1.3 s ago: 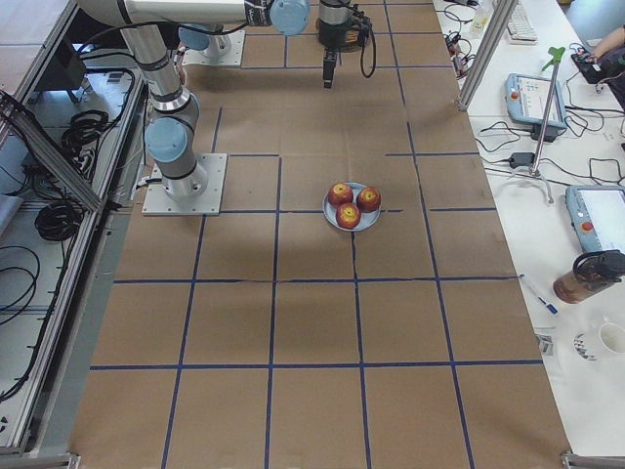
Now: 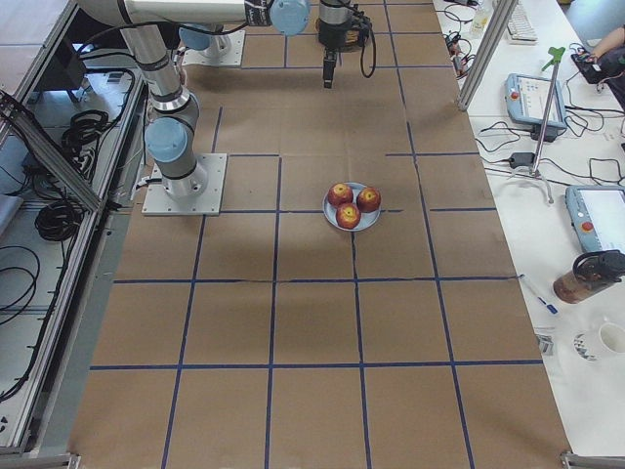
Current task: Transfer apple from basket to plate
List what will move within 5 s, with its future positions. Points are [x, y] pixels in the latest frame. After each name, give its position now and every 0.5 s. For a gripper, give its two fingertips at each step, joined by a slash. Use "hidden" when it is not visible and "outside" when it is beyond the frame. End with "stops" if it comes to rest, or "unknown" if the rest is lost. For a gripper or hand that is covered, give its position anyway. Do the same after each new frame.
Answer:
right gripper (far arm): outside outside outside [339, 24]/[339, 14] [338, 28]/[338, 18] [338, 31]/[338, 22] [338, 31]/[338, 22] [338, 31]/[338, 22] [338, 29]/[338, 20] [339, 29]/[339, 20] [342, 39]/[343, 30]

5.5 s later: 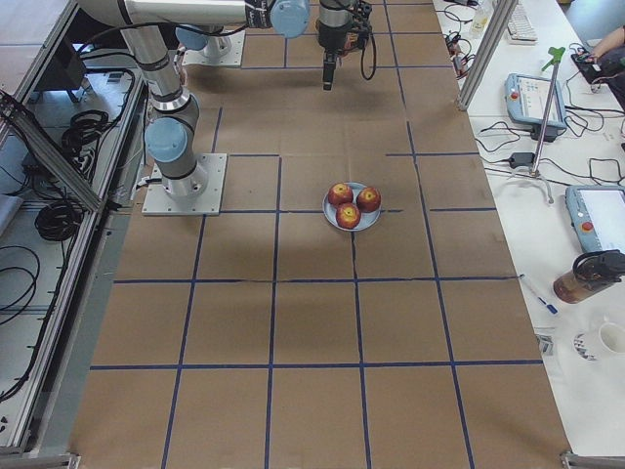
red-yellow apple: [347, 43] [344, 68] [341, 94] [341, 97] stops
left gripper (near arm): [327, 90]/[327, 80] [327, 90]/[327, 80] [327, 90]/[327, 80] [327, 90]/[327, 80] [328, 90]/[328, 80] [328, 90]/[328, 80] [330, 91]/[330, 81] [331, 91]/[331, 82] [336, 90]/[336, 81] [346, 87]/[346, 77] [346, 95]/[346, 85]
right gripper (far arm): [346, 50]/[347, 39] [343, 76]/[344, 65] [341, 102]/[341, 90] [341, 105]/[341, 93] [341, 107]/[342, 94] [342, 108]/[343, 96] outside outside outside outside outside

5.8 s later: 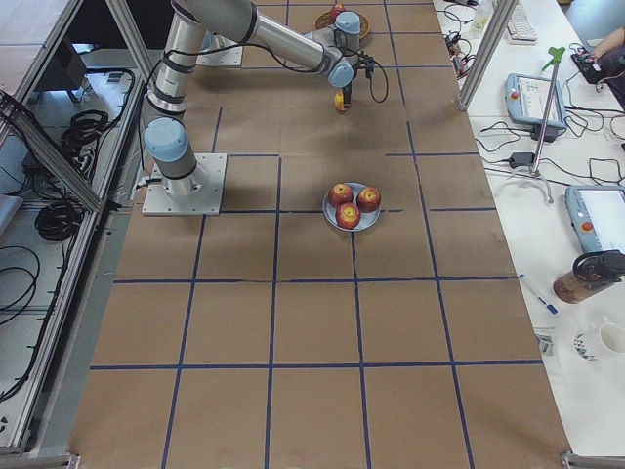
red-yellow apple: [343, 101] [344, 99] [352, 87] [356, 92] [356, 121] [356, 151] [357, 174] [357, 189] stops
left gripper (near arm): [347, 108]/[347, 97] [343, 106]/[344, 95] [351, 95]/[352, 83] [356, 101]/[357, 88] [356, 131]/[360, 118] [357, 161]/[363, 149] [358, 184]/[364, 172] [360, 200]/[364, 187] [360, 205]/[363, 191] [359, 206]/[360, 190] [360, 172]/[363, 157]

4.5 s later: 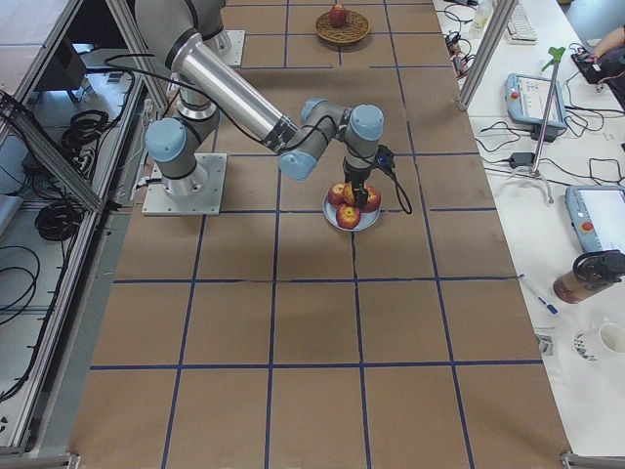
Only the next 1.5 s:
left gripper (near arm): [359, 206]/[360, 190] [360, 172]/[363, 157] [360, 137]/[366, 125] [337, 93]/[340, 83]

